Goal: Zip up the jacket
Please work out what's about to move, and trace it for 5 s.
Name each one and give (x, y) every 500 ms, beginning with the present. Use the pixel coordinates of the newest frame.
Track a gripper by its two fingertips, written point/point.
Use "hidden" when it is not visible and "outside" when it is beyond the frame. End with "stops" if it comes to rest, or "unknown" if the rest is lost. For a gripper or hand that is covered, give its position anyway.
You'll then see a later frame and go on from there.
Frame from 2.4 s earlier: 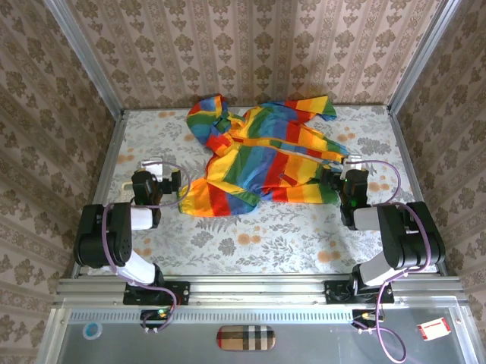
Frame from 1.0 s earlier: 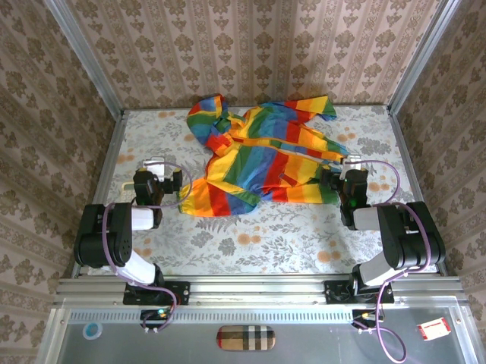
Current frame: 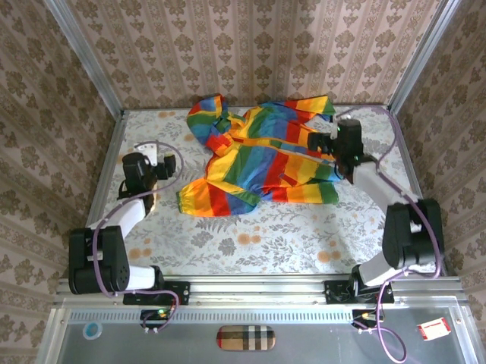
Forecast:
rainbow striped hooded jacket: (260, 157) (260, 157) (256, 160) (251, 162) (253, 162) (256, 162) (254, 163) (254, 161) (256, 160) stops
robot's left gripper: (149, 156)/(170, 156) (221, 171)/(234, 175) (240, 184)/(249, 185) (220, 170)/(228, 168) (227, 174)/(235, 174) (243, 186)/(251, 187) (235, 161)/(242, 160) (232, 150)/(240, 150) (239, 186)/(247, 186) (225, 172)/(232, 170) (218, 168)/(228, 166)
robot's right gripper: (314, 136)/(340, 136) (299, 148)/(313, 149) (304, 169)/(310, 170) (275, 198)/(281, 197) (291, 154)/(301, 155) (306, 179)/(312, 181) (285, 200)/(291, 201) (267, 195)/(275, 196) (275, 161)/(278, 162) (288, 164)/(288, 164) (293, 167)/(297, 169)

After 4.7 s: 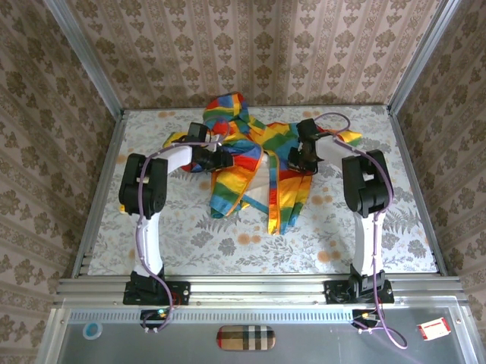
robot's left gripper: (225, 167)/(232, 165) (211, 164)/(222, 163) (217, 206)/(229, 212) (221, 215)/(233, 223) (221, 212)/(221, 212) (221, 217)/(231, 224) (227, 216)/(227, 216) (229, 209)/(230, 209) (233, 208)/(233, 208) stops
robot's right gripper: (293, 168)/(293, 168) (288, 162)/(293, 164) (259, 188)/(264, 189) (257, 196)/(260, 196) (257, 198)/(261, 199) (257, 198)/(260, 198) (257, 199)/(260, 200) (258, 195)/(263, 197) (243, 194)/(250, 197) (237, 196)/(244, 199) (234, 194)/(244, 200)

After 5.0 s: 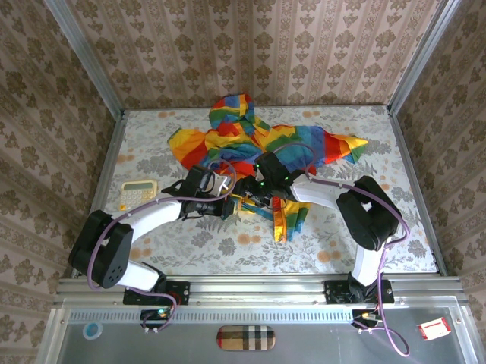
robot's left gripper: (234, 209)/(234, 209) (234, 209)/(234, 209) (225, 198)/(231, 199) (243, 192)/(250, 191) (251, 194)/(256, 192) (254, 191)/(256, 190) (254, 192)/(255, 190) (252, 194)/(255, 192) (252, 195)/(254, 194) (253, 194)/(253, 194) (248, 197)/(248, 197)
robot's right gripper: (234, 194)/(244, 200) (237, 196)/(237, 196) (244, 185)/(244, 185) (254, 181)/(254, 181) (253, 182)/(253, 182) (252, 181)/(252, 181) (252, 182)/(252, 182) (252, 182)/(252, 182) (253, 184)/(253, 184) (253, 181)/(257, 185) (279, 203)/(289, 207)

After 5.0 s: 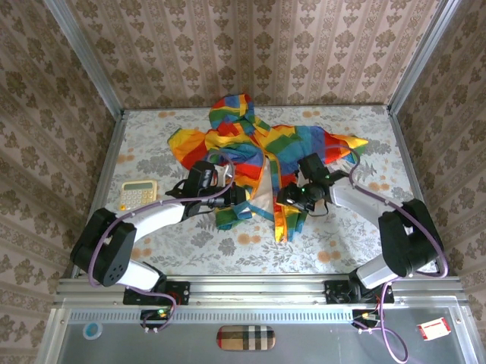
robot's left gripper: (248, 197)/(248, 197) (253, 205)/(253, 205) (256, 206)/(257, 206) (258, 207)/(258, 207) (264, 197)/(264, 197) (267, 209)/(267, 209) (266, 211)/(266, 211) (261, 212)/(261, 212) (257, 195)/(257, 195) (264, 214)/(264, 214) (264, 215)/(264, 215)
robot's right gripper: (279, 202)/(288, 206) (292, 227)/(295, 229) (291, 233)/(296, 235) (293, 235)/(295, 236) (278, 204)/(278, 204) (275, 213)/(278, 214) (271, 217)/(277, 219) (270, 217)/(270, 217) (269, 195)/(269, 195) (274, 205)/(277, 206) (274, 210)/(274, 210)

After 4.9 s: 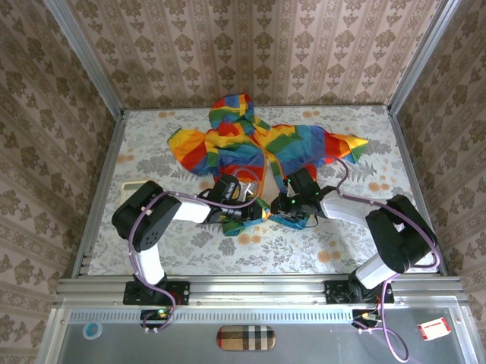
robot's left gripper: (264, 215)/(264, 215) (253, 193)/(253, 193) (258, 189)/(258, 189) (251, 182)/(251, 182) (248, 182)/(248, 182) (244, 180)/(244, 180) (248, 184)/(248, 184) (248, 183)/(248, 183) (248, 185)/(248, 185) (249, 209)/(249, 209) (248, 216)/(253, 217)
robot's right gripper: (273, 210)/(275, 211) (273, 196)/(273, 196) (269, 190)/(269, 190) (268, 186)/(268, 186) (261, 185)/(261, 185) (261, 184)/(261, 184) (260, 186)/(260, 186) (258, 188)/(258, 188) (258, 187)/(258, 187) (269, 203)/(269, 203) (270, 210)/(270, 210)

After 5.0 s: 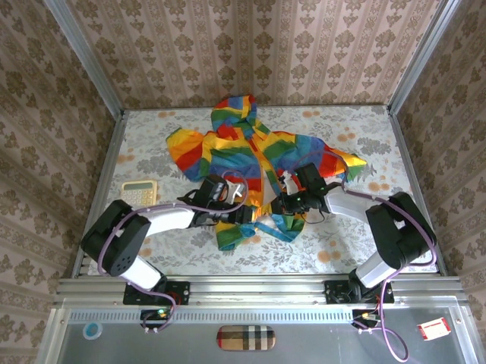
robot's left gripper: (248, 216)/(253, 217) (242, 216)/(247, 217) (246, 217)/(251, 221) (248, 220)/(253, 224) (253, 225)/(253, 225) (262, 209)/(262, 209) (258, 203)/(258, 203) stops

